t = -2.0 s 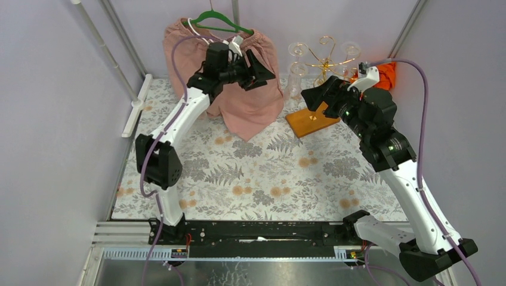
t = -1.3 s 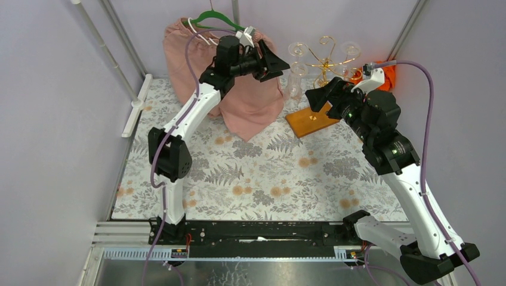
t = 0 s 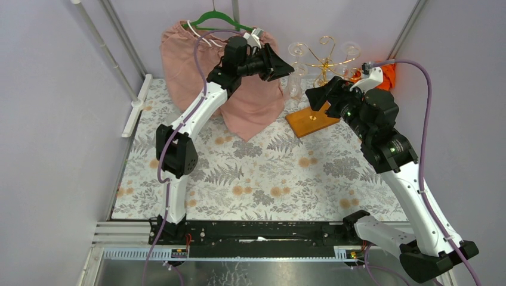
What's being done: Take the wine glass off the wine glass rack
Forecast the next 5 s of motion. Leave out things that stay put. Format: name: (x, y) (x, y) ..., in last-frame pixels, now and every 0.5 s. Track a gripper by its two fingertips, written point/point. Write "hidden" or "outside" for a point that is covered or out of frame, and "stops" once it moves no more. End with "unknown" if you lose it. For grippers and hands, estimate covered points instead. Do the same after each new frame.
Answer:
clear wine glass: (296, 85) (294, 88) (291, 90) (291, 90) (293, 88) (295, 85) (297, 85) (299, 85) (302, 87) (302, 95) (290, 102)
robot's left gripper: (291, 72)/(294, 68) (292, 71)/(294, 69) (292, 71)/(294, 68) (293, 71)/(294, 69) (294, 71)/(294, 71) (291, 71)/(291, 71) (289, 62)/(289, 62) (293, 53)/(293, 53) (301, 61)/(301, 61) (301, 76)/(301, 76) (291, 85)/(291, 85)
robot's right gripper: (308, 91)/(327, 95) (307, 91)/(325, 96) (305, 92)/(323, 97) (305, 92)/(323, 97) (305, 91)/(323, 96) (303, 91)/(320, 96) (298, 92)/(314, 97) (299, 92)/(315, 96) (301, 91)/(317, 96) (301, 93)/(317, 97) (298, 95)/(313, 99)

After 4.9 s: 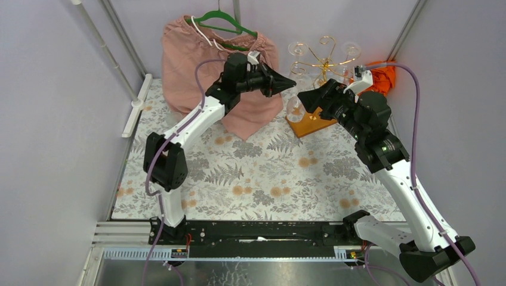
clear wine glass: (296, 104) (274, 98) (253, 87) (252, 83) (253, 84) (257, 89) (261, 89) (268, 88) (273, 89) (301, 81) (354, 76)
robot's left gripper: (296, 83)/(296, 83) (275, 87)/(275, 87) (260, 88)/(260, 88) (230, 65)/(230, 65) (222, 76)/(222, 76) (226, 78)/(226, 78) (233, 80)/(233, 80) (232, 79)/(232, 79) (234, 79)/(234, 79) (237, 77)/(236, 74) (233, 69)/(239, 62)
robot's right gripper: (299, 94)/(315, 98) (292, 95)/(305, 99) (290, 95)/(301, 98) (284, 99)/(284, 102) (287, 93)/(278, 95) (282, 90)/(271, 94) (279, 89)/(267, 93) (286, 89)/(281, 90) (293, 92)/(289, 91) (299, 91)/(297, 90) (362, 79)/(364, 79)

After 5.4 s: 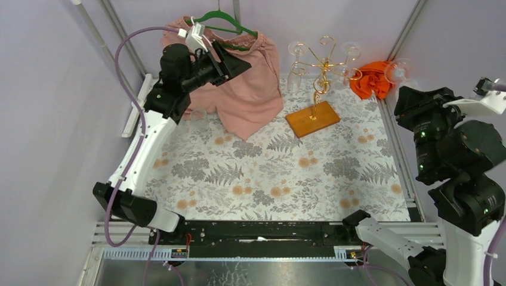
clear wine glass: (403, 81) hidden hidden (384, 108) (377, 121) (375, 124) (377, 121) stops
robot's left gripper: (241, 70)/(251, 64) (242, 74)/(255, 69) (241, 75)/(255, 70) (242, 78)/(255, 73) (240, 84)/(253, 78) (240, 82)/(254, 77) (241, 83)/(254, 78) stops
robot's right gripper: (400, 87)/(404, 89) (393, 83)/(398, 85) (420, 66)/(425, 68) (383, 98)/(386, 100) (375, 114)/(378, 116) (374, 116)/(377, 118) (374, 115)/(377, 117) (374, 107)/(382, 112) (380, 76)/(387, 83) (368, 46)/(371, 52) (366, 43)/(367, 48)

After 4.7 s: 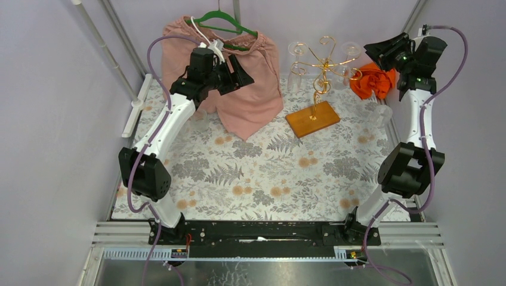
clear wine glass: (345, 70) (345, 70) (341, 70) (345, 70) (344, 70) (348, 72) (346, 72) (351, 74) (355, 76) (353, 77) (344, 71)
robot's right gripper: (366, 45)/(368, 50) (362, 42)/(364, 47) (360, 43)/(362, 47) (361, 44)/(362, 48) (357, 42)/(358, 45) (356, 42)/(357, 42) (358, 44)/(358, 45) (364, 44)/(364, 45) (370, 49)/(370, 50) (367, 51)/(367, 52) (355, 43)/(355, 43)

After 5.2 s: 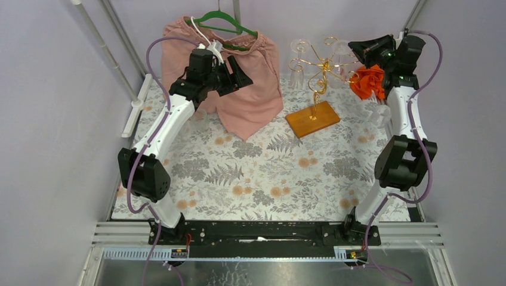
clear wine glass: (339, 68) (345, 58) (369, 69) (384, 67) (352, 58) (304, 64) (287, 63) (277, 68) (271, 78) (259, 82) (245, 78)
robot's left gripper: (240, 88)/(253, 81) (240, 88)/(253, 81) (240, 88)/(253, 81) (240, 89)/(253, 82) (243, 82)/(256, 76) (266, 70)/(260, 69) (260, 72)/(250, 77) (260, 74)/(250, 79) (252, 78)/(244, 83) (243, 84)/(234, 91) (236, 85)/(233, 88)
robot's right gripper: (351, 42)/(351, 43) (360, 31)/(360, 32) (380, 39)/(380, 40) (394, 41)/(394, 42) (378, 33)/(378, 33) (336, 38)/(336, 39) (315, 39)/(315, 40) (303, 43)/(302, 43) (306, 57)/(305, 57) (298, 66)/(297, 66) (294, 63)/(293, 63)

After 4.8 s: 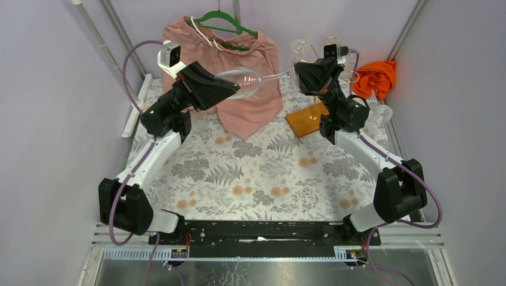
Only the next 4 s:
clear wine glass: (250, 81) (237, 73) (143, 39) (142, 95) (146, 105) (150, 113) stops
robot's left gripper: (237, 85)/(234, 88) (227, 80)/(226, 83) (149, 44)/(153, 41) (145, 81)/(149, 78) (151, 110)/(154, 106) (151, 112)/(154, 109) (153, 110)/(156, 107) (151, 110)/(156, 104) (146, 108)/(155, 97)
robot's right gripper: (294, 64)/(293, 64) (293, 72)/(273, 75) (282, 81)/(280, 84) (280, 88)/(288, 90) (275, 91)/(285, 94) (280, 86)/(290, 91) (282, 85)/(291, 92) stops

